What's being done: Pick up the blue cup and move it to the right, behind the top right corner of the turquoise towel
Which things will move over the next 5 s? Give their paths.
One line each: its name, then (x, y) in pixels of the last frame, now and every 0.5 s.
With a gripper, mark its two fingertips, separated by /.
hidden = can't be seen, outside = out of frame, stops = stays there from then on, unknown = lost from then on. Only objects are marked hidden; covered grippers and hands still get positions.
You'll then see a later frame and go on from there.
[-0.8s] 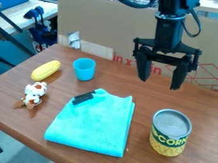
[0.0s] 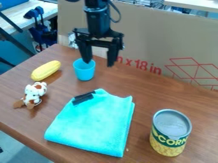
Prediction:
blue cup: (84, 69) (84, 69) (84, 69) (84, 69) (84, 69) (84, 69) (84, 69) (91, 69) (101, 70) (114, 74) (128, 82)
black robot gripper: (88, 63)/(110, 66) (82, 55)/(103, 58) (78, 53)/(97, 56) (74, 60)/(93, 63) (76, 62)/(95, 65) (81, 65)/(100, 68) (85, 70)/(102, 72) (94, 72)/(105, 74) (108, 74)/(113, 75) (121, 80)/(125, 81) (135, 89)/(139, 91)

